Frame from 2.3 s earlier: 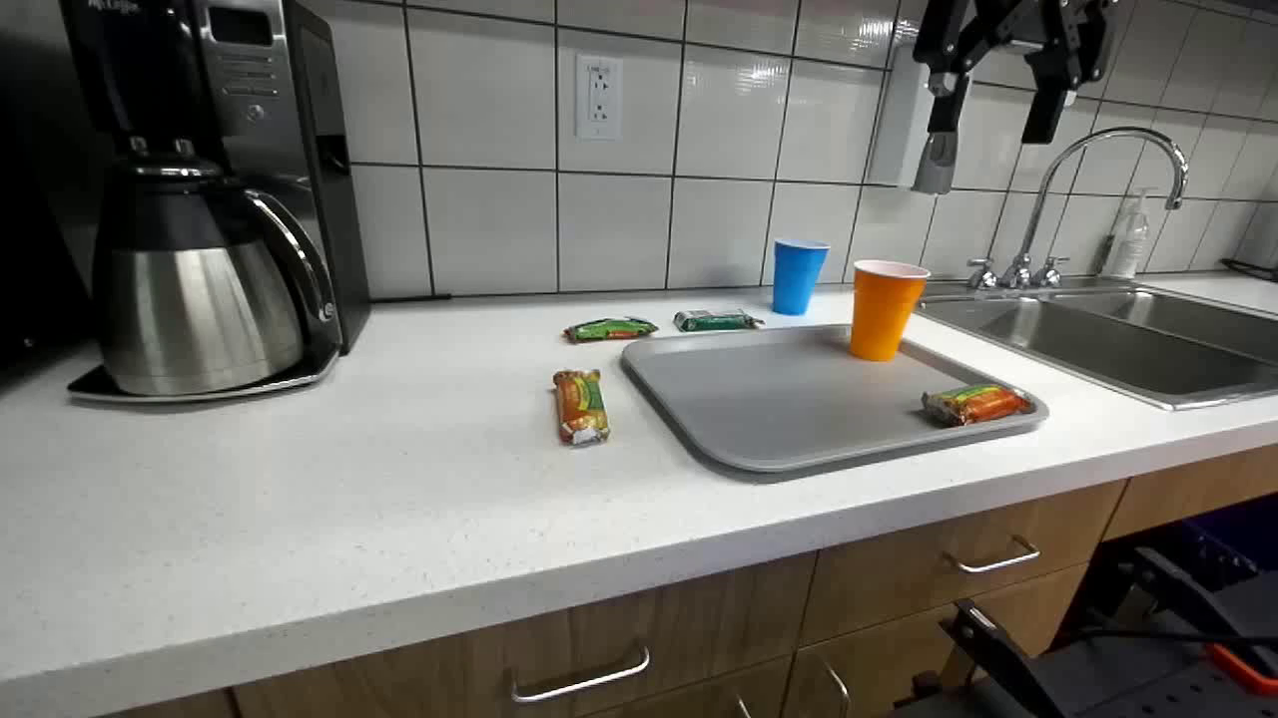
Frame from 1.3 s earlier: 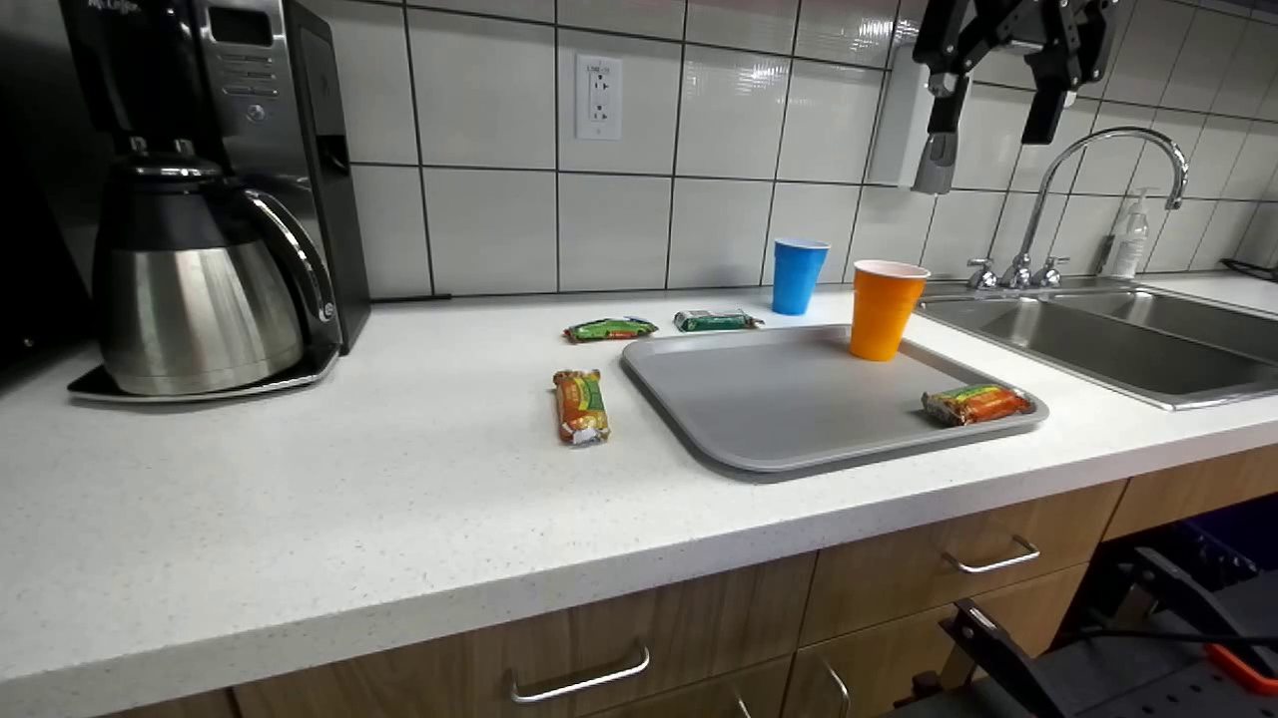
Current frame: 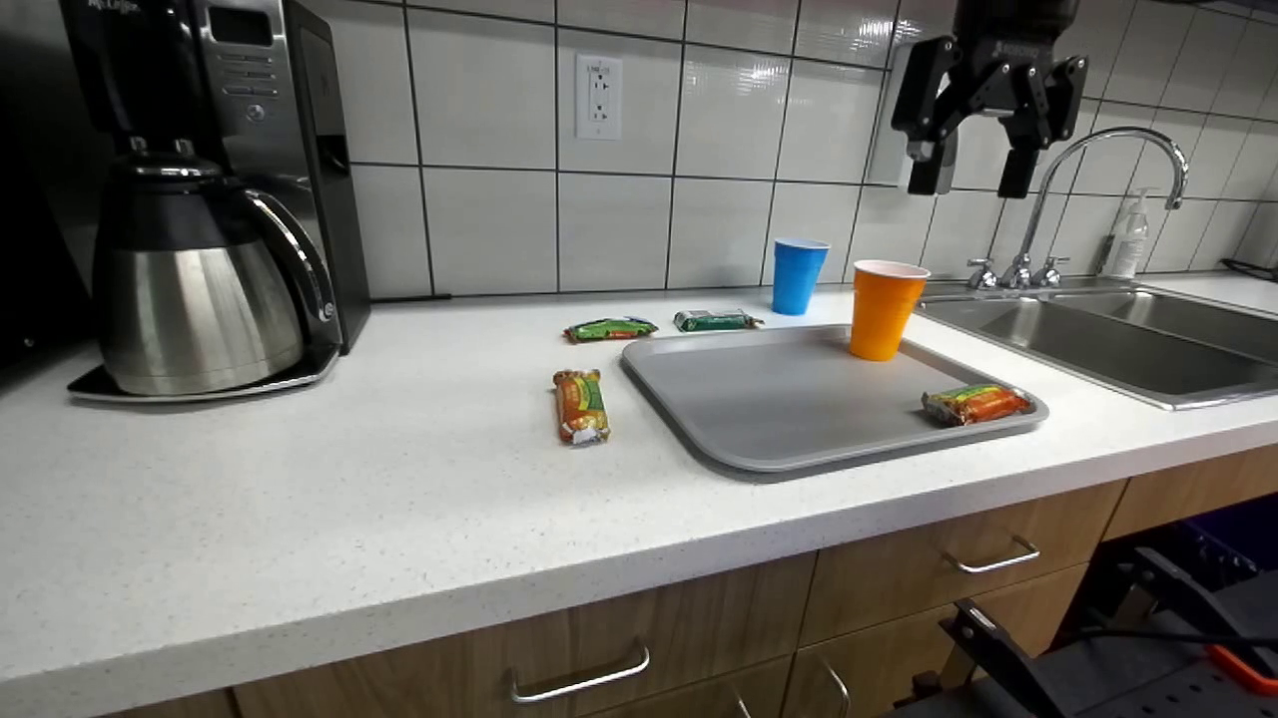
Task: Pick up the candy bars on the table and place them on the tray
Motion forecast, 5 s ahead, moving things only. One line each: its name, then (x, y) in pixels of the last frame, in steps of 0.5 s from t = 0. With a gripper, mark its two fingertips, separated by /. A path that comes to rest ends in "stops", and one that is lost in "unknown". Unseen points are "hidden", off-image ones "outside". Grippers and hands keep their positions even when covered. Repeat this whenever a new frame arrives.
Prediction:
gripper: (1005, 197)/(926, 196) (966, 239)/(890, 241) (932, 272)/(856, 276) (898, 280)/(820, 282) (863, 283)/(788, 286) (825, 282)/(754, 286) (785, 295)/(717, 303) (741, 311)/(670, 320) (685, 329)/(607, 333) (647, 352)/(567, 356) (622, 378)/(539, 384)

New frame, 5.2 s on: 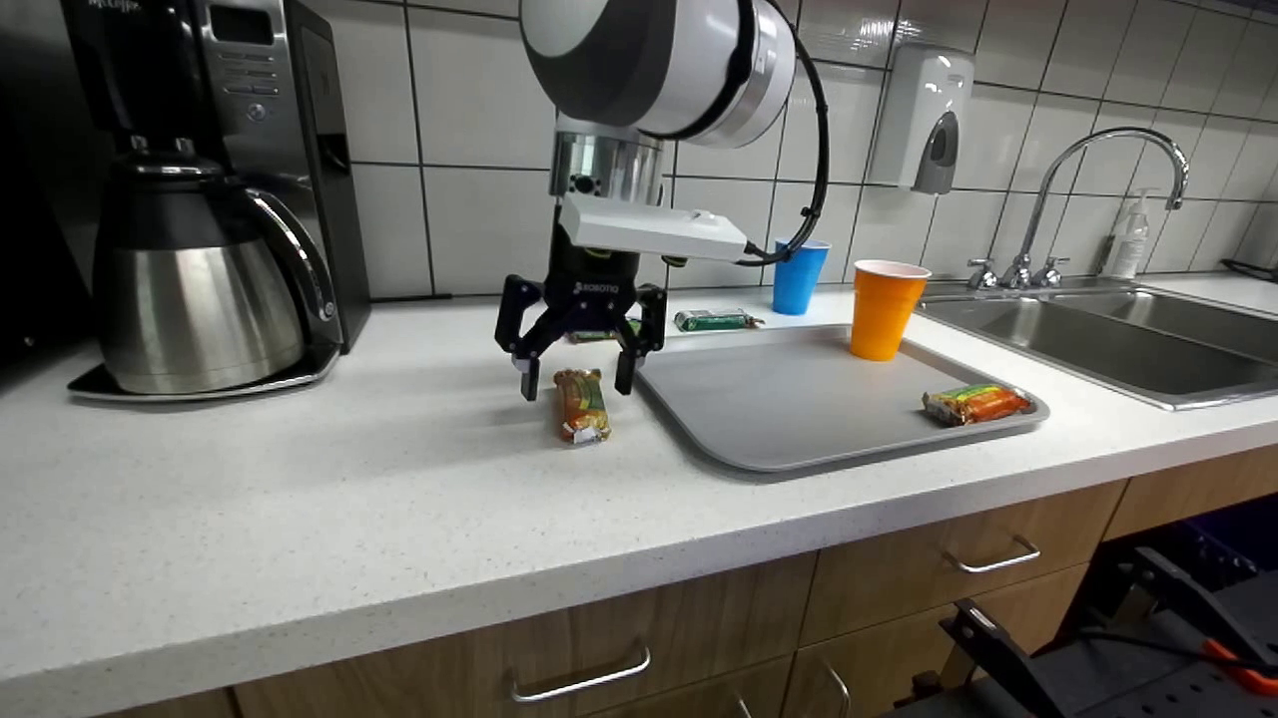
orange candy bar: (581, 407) (581, 407) (581, 407) (581, 407) (581, 407) (581, 407) (580, 407) (579, 404) (577, 396) (594, 371) (649, 362)
gripper: (617, 390)/(534, 397) (615, 392)/(531, 399) (615, 391)/(531, 399) (615, 393)/(532, 401) (618, 398)/(536, 408) (613, 394)/(529, 403) (606, 393)/(532, 401) (593, 399)/(556, 403) (591, 391)/(553, 395) (607, 366)/(569, 369) (663, 355)/(626, 358)

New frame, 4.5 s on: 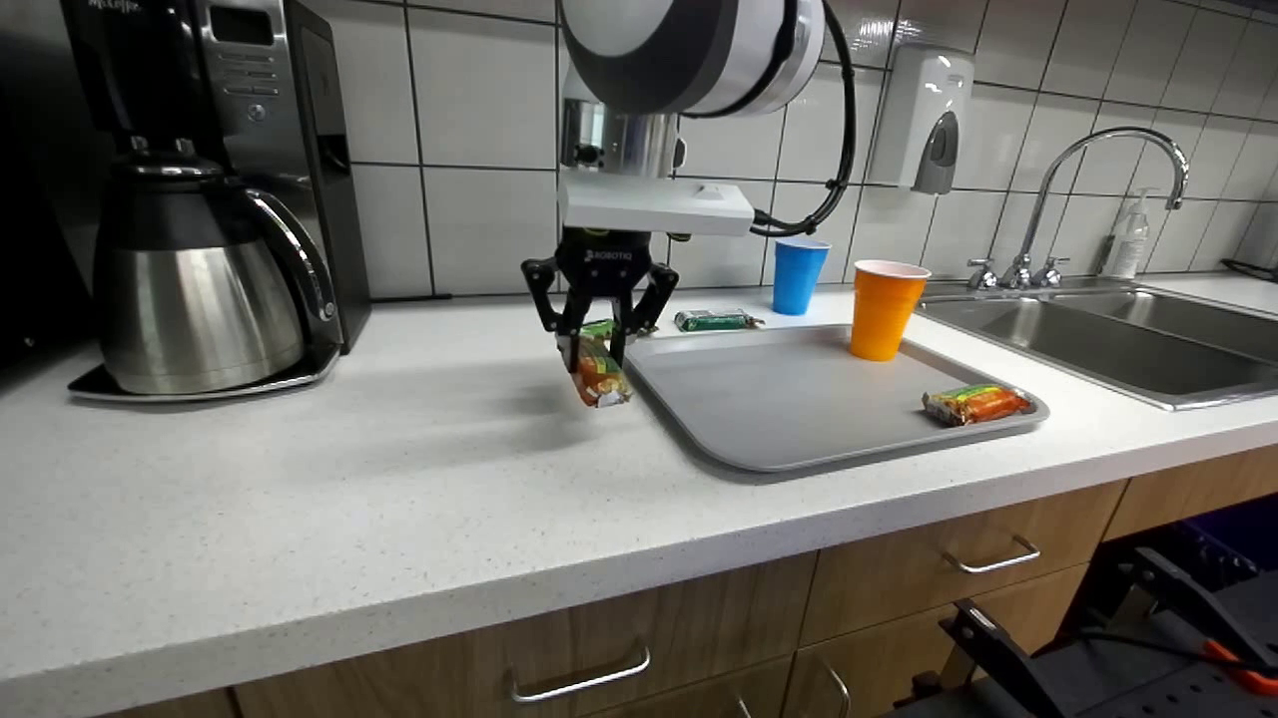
orange candy bar: (595, 369) (653, 362) (692, 376) (729, 392) (747, 404) (743, 415) stops
gripper: (610, 364)/(572, 368) (667, 355)/(630, 357) (718, 369)/(681, 372) (754, 388)/(717, 392) (764, 394)/(726, 398) (786, 383)/(707, 389) (781, 366)/(700, 371) (786, 329)/(707, 328) (799, 304)/(725, 301) (799, 306)/(725, 303) (790, 297)/(719, 292)

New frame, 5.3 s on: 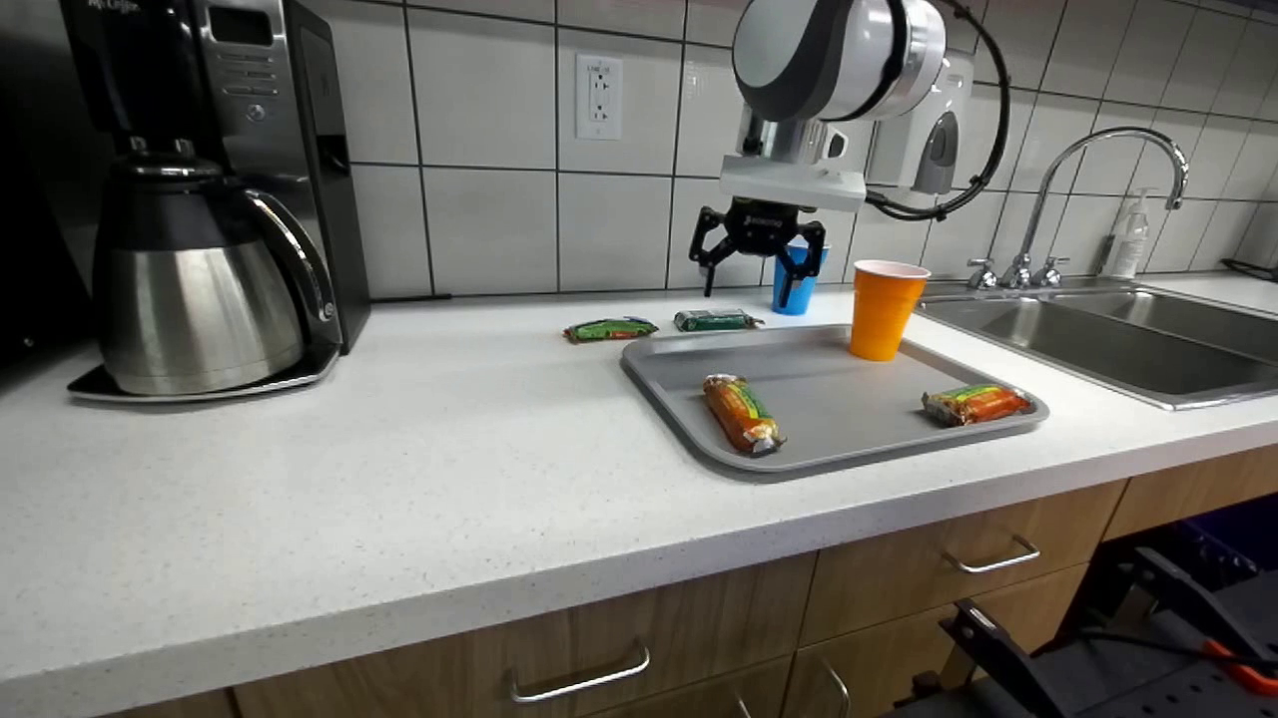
dark green candy bar: (717, 321) (717, 321) (717, 321) (717, 321) (717, 321) (717, 321) (717, 321) (715, 321) (710, 318) (708, 307) (711, 291)
gripper: (778, 303)/(710, 295) (755, 305)/(692, 293) (735, 308)/(678, 291) (735, 303)/(684, 286) (741, 310)/(696, 291) (734, 318)/(695, 298) (731, 322)/(694, 302) (726, 327)/(695, 310) (717, 324)/(700, 315) (714, 319)/(697, 309) (718, 296)/(699, 287)

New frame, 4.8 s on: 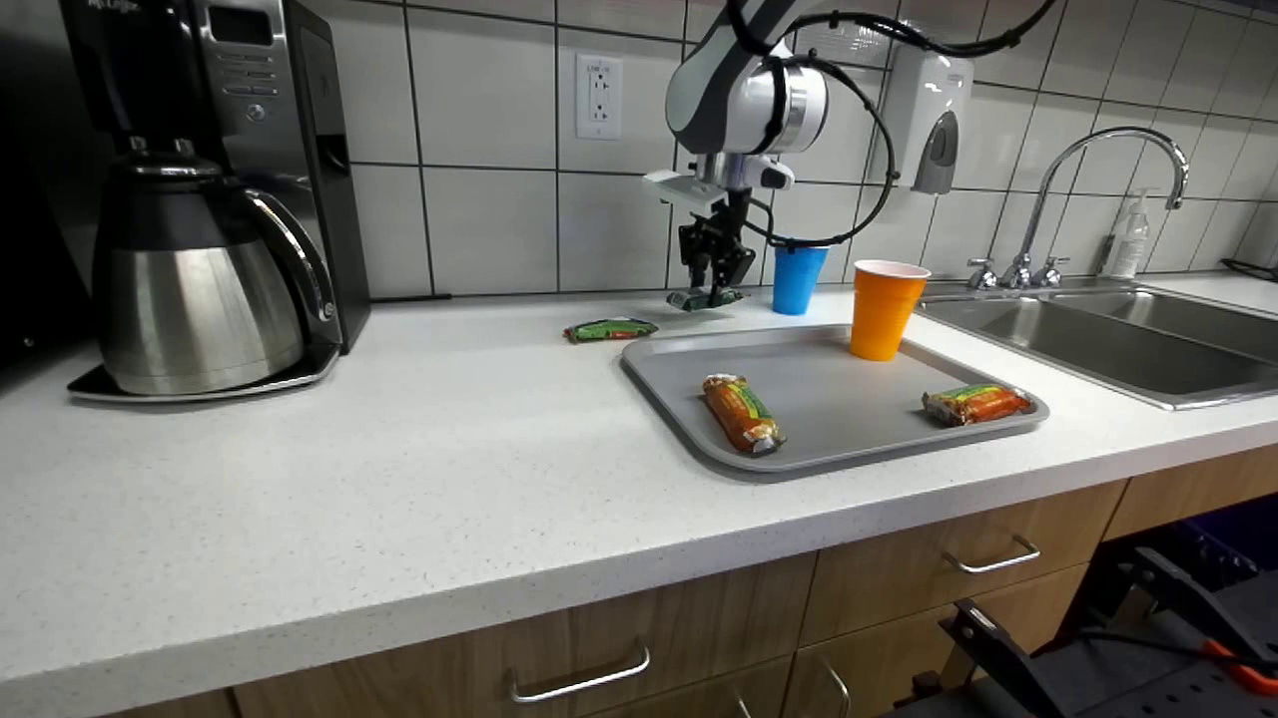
dark green candy bar: (707, 299) (719, 286) (737, 299) (762, 316) (782, 337) (790, 348) stops
gripper: (714, 306)/(696, 297) (727, 290)/(706, 281) (750, 306)/(727, 298) (776, 320)/(750, 312) (801, 346)/(773, 339) (812, 353)/(781, 345) (832, 345)/(768, 332) (812, 332)/(748, 318) (770, 305)/(709, 290) (717, 309)/(660, 291) (672, 313)/(619, 292)

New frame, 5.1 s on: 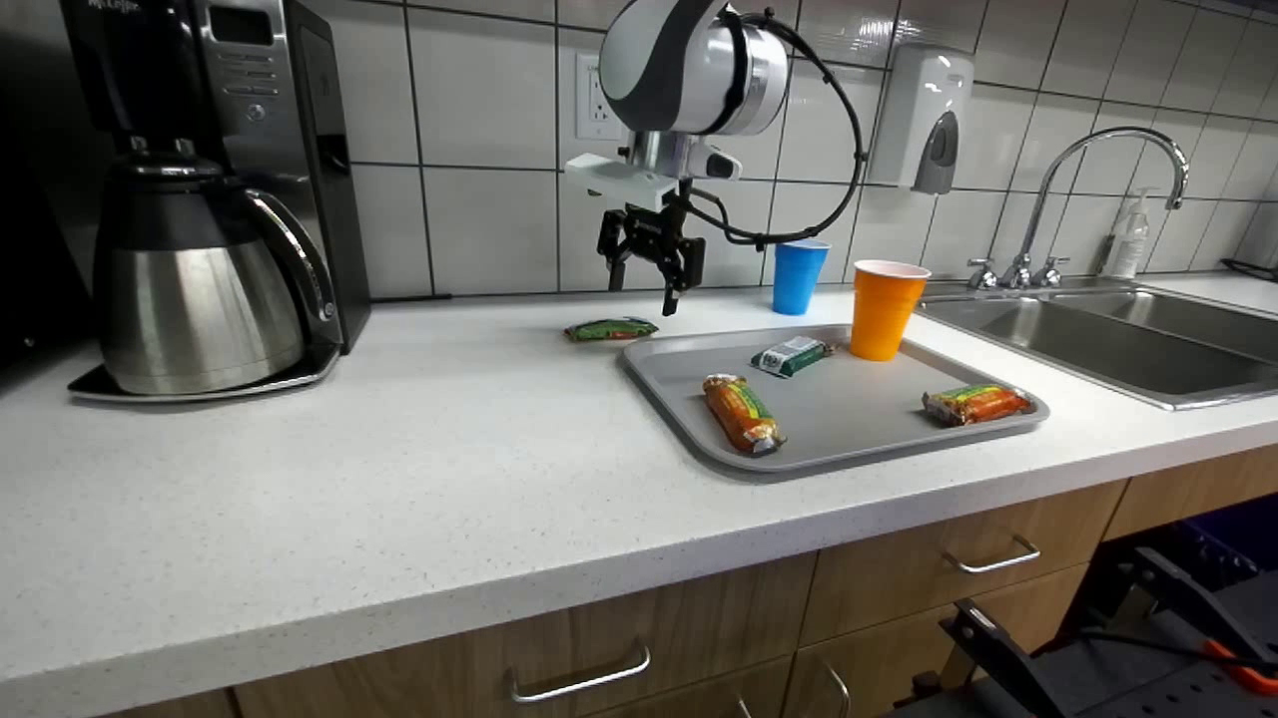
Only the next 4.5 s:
gripper: (667, 313)/(615, 291) (643, 313)/(596, 291) (636, 312)/(589, 289) (636, 312)/(589, 290) (636, 312)/(589, 290) (638, 314)/(591, 292) (635, 320)/(591, 298) (625, 339)/(584, 315) (622, 339)/(585, 315) (614, 336)/(590, 320)

